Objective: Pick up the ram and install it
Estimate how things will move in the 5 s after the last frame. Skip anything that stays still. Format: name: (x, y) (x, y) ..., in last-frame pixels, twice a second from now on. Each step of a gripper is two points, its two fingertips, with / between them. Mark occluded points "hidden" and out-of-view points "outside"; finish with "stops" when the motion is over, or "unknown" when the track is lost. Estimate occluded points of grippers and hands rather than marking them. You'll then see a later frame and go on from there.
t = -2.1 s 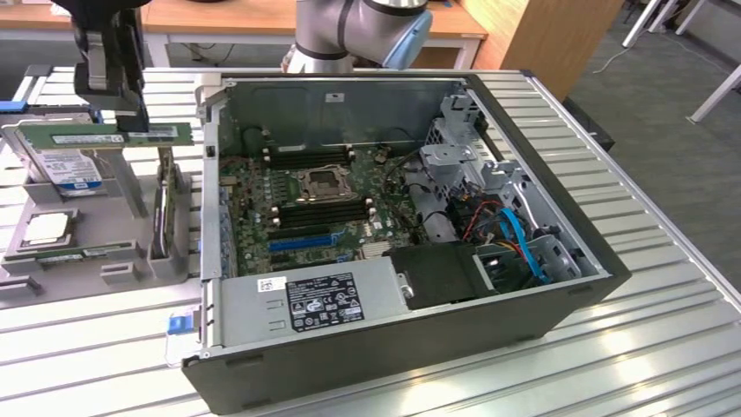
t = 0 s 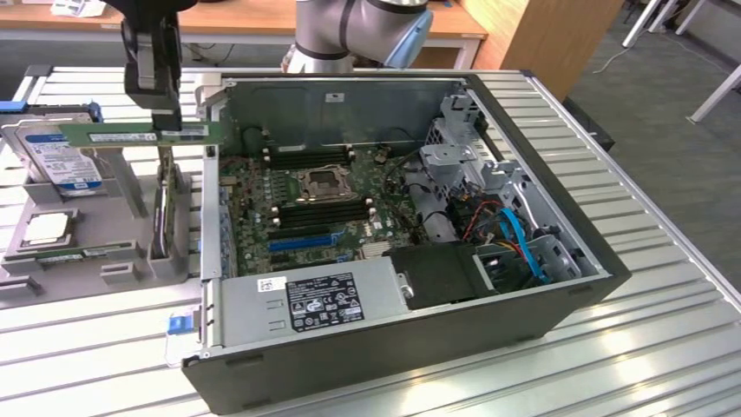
green RAM stick: (144, 134) (150, 134) (157, 134) (163, 133) (169, 133) (175, 133) (181, 133) (189, 132) (196, 132) (203, 132) (211, 131)
black robot gripper: (167, 131)/(169, 126) (173, 130)/(176, 125) (180, 130)/(182, 125) (187, 130)/(189, 125) (193, 129)/(195, 124) (199, 129)/(201, 124) (205, 129)/(208, 124) (212, 129)/(214, 124) (220, 129)/(221, 124) (228, 128)/(229, 124) (235, 127)/(236, 123)

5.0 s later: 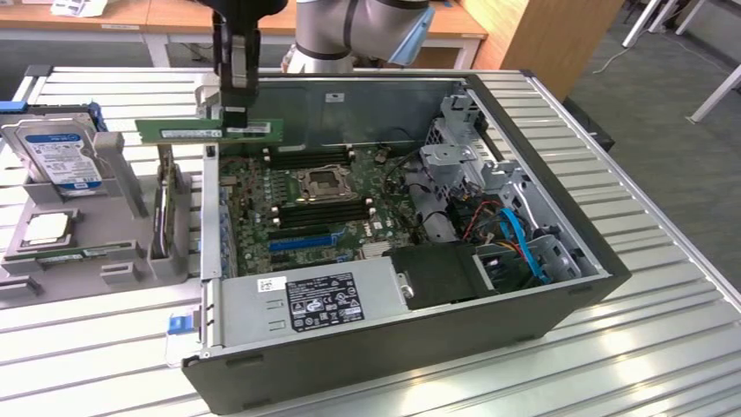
green RAM stick: (211, 131) (219, 131) (225, 131) (230, 131) (230, 131) (231, 131) (234, 131) (237, 132) (242, 131) (251, 131) (264, 130)
black robot gripper: (235, 127)/(236, 123) (243, 127)/(244, 122) (251, 126)/(252, 122) (255, 126)/(256, 122) (256, 126)/(257, 122) (256, 126)/(258, 122) (259, 126)/(260, 122) (262, 126)/(263, 122) (267, 126)/(268, 122) (275, 126)/(276, 121) (288, 125)/(288, 120)

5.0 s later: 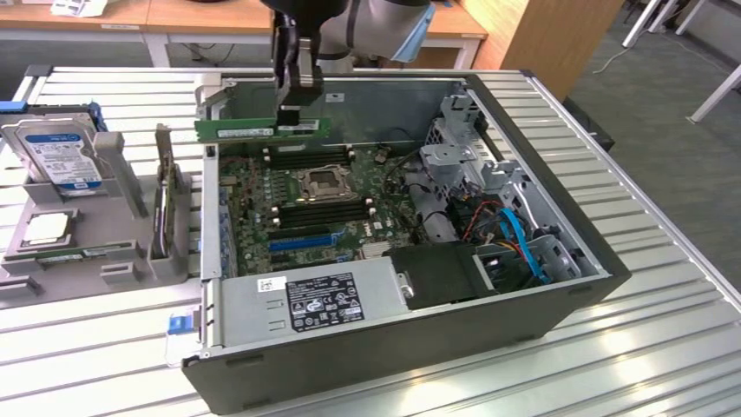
green RAM stick: (264, 130) (273, 130) (283, 130) (293, 130) (302, 129) (310, 129) (318, 129) (326, 129) stops
black robot gripper: (288, 125)/(288, 120) (298, 125)/(298, 120) (308, 125)/(308, 120) (318, 124)/(318, 119) (327, 124)/(327, 119) (336, 124)/(335, 119) (344, 123)/(343, 119) (352, 123)/(351, 118) stops

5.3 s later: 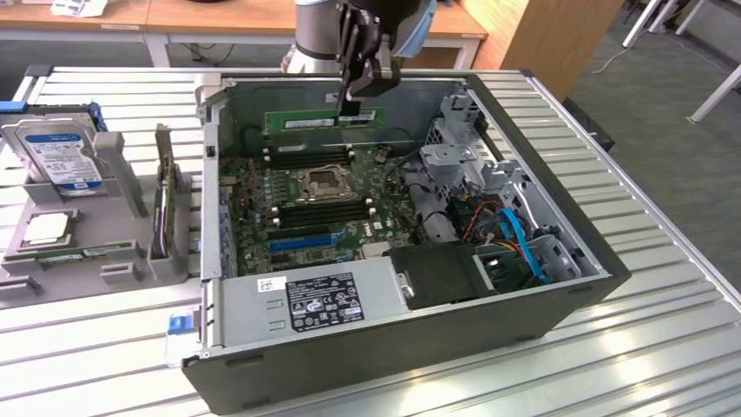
green RAM stick: (325, 122) (324, 116) (322, 112) (321, 109) (321, 107) (320, 111) (320, 115) (320, 119) (320, 122) (320, 126) (320, 130)

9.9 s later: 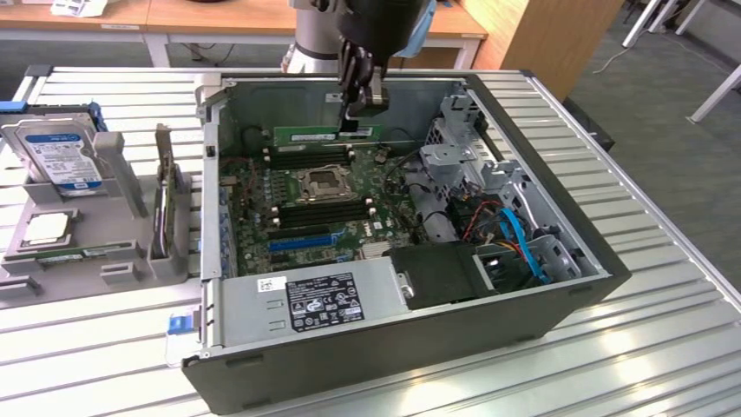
green RAM stick: (328, 136) (327, 141) (326, 145) (326, 150) (326, 155) (326, 160) (325, 163) (325, 167) stops
black robot gripper: (348, 132)/(347, 129) (348, 137)/(347, 134) (347, 142)/(346, 139) (347, 147)/(346, 144) (346, 153)/(345, 149) (345, 157)/(344, 154) (345, 161)/(344, 157) (344, 163)/(343, 160) stops

